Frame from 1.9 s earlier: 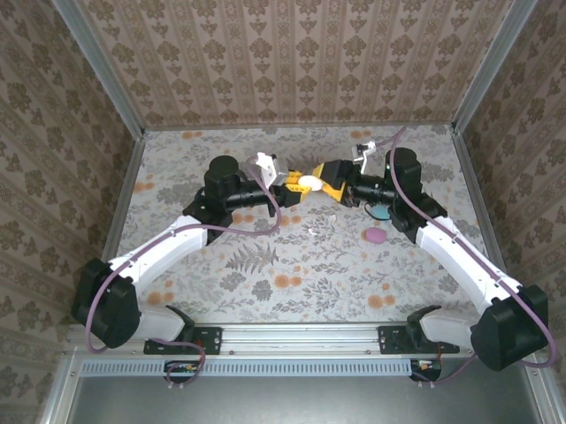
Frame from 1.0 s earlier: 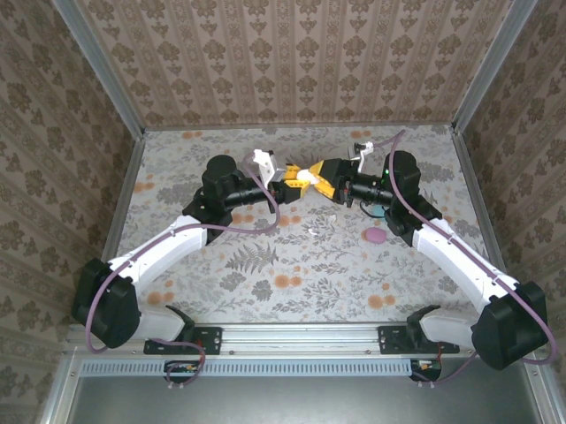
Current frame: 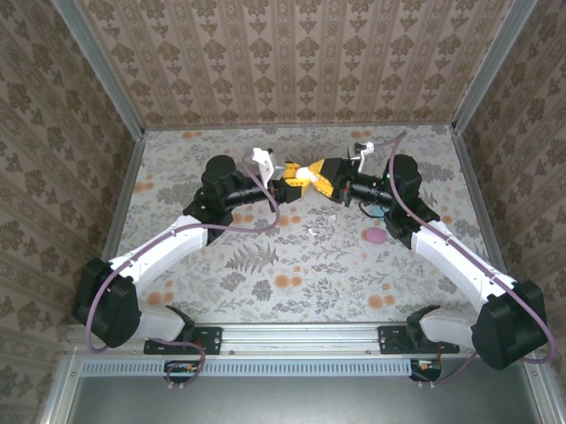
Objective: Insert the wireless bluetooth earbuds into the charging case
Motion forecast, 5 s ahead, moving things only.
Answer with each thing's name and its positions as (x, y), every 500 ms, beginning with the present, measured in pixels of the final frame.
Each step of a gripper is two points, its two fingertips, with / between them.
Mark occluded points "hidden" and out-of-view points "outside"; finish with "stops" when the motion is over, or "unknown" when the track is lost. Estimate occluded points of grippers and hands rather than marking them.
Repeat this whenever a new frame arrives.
white charging case: (306, 175) (307, 175) (309, 173) (309, 174) (309, 175) (310, 178) (301, 179) (297, 180) (294, 180) stops
robot's left gripper: (307, 173)/(310, 182) (307, 174)/(310, 181) (308, 174)/(310, 181) (309, 177)/(311, 183) (308, 178)/(310, 185) (309, 182)/(310, 189) (298, 187)/(300, 193) (293, 185)/(295, 191) stops
robot's right gripper: (311, 169)/(311, 178) (311, 168)/(311, 179) (318, 176)/(328, 179) (315, 181)/(327, 183) (314, 175)/(326, 178) (317, 166)/(330, 171) (344, 169)/(356, 173) (325, 210)/(339, 210) (329, 218)/(342, 218) stops

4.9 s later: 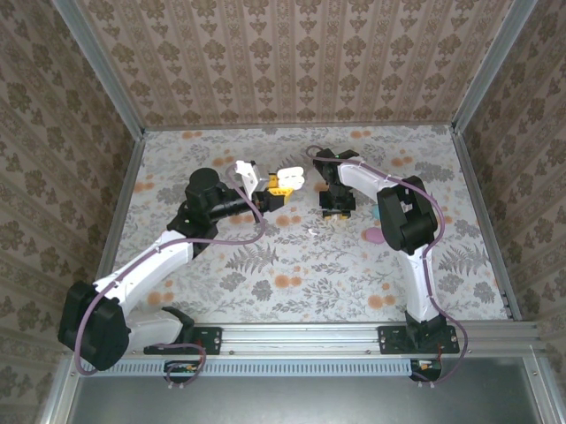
robot's right gripper: (330, 218)/(340, 218) (330, 217)/(339, 217) (331, 216)/(338, 216) (339, 187)/(347, 187) (328, 174)/(336, 174) (312, 172)/(320, 169) (308, 171)/(317, 167) (306, 171)/(314, 167) stops

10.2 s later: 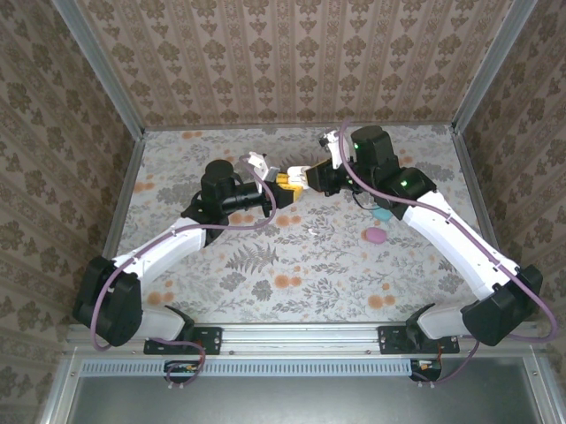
white charging case: (300, 178) (301, 179) (301, 180) (301, 180) (301, 180) (301, 179) (300, 179) (299, 178) (295, 177) (287, 177) (282, 177)
white earbud: (304, 182) (306, 183) (306, 184) (307, 183) (306, 184) (305, 184) (305, 183) (304, 182) (300, 180) (293, 180) (288, 179)
robot's left gripper: (299, 183)/(301, 188) (300, 185)/(302, 190) (300, 186)/(302, 191) (300, 186)/(302, 191) (300, 185)/(302, 191) (299, 185)/(301, 191) (299, 185)/(301, 191) (299, 184)/(301, 190) (294, 182)/(297, 188) (285, 183)/(288, 189) (281, 183)/(284, 189)
robot's right gripper: (305, 174)/(310, 171) (306, 178)/(310, 174) (306, 180)/(313, 173) (310, 181)/(318, 173) (305, 176)/(315, 169) (304, 179)/(312, 174) (310, 179)/(319, 173) (312, 180)/(323, 173) (340, 177)/(350, 179) (311, 220)/(323, 220) (305, 226)/(316, 224)

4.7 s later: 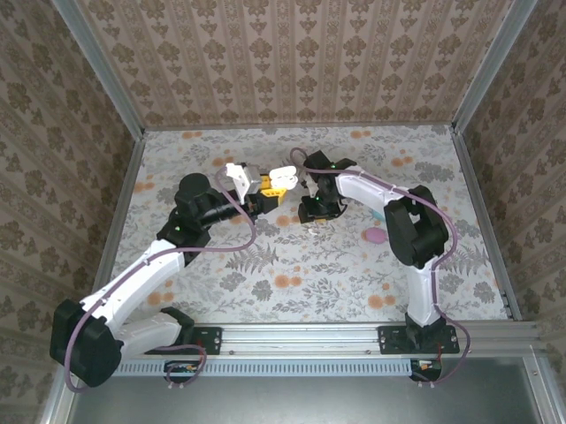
white charging case: (284, 178) (282, 177) (283, 177) (283, 178) (283, 178) (287, 179) (297, 178) (303, 175) (305, 173) hidden hidden
white earbud: (290, 180) (288, 179) (289, 180) (289, 180) (289, 180) (293, 182) (304, 180) hidden hidden hidden hidden
robot's left gripper: (282, 183)/(285, 190) (281, 183)/(284, 189) (281, 184)/(285, 190) (282, 184)/(285, 190) (282, 184)/(285, 190) (285, 185)/(288, 191) (295, 184)/(298, 189) (303, 181)/(307, 186) (305, 178)/(309, 183) stops
robot's right gripper: (305, 221)/(316, 220) (303, 228)/(314, 225) (308, 231)/(317, 227) (308, 231)/(316, 227) (309, 231)/(316, 228) (323, 216)/(330, 215) (331, 174)/(340, 175) (310, 168)/(318, 168) (298, 170)/(306, 170) (298, 167)/(305, 168) (295, 164)/(303, 165)

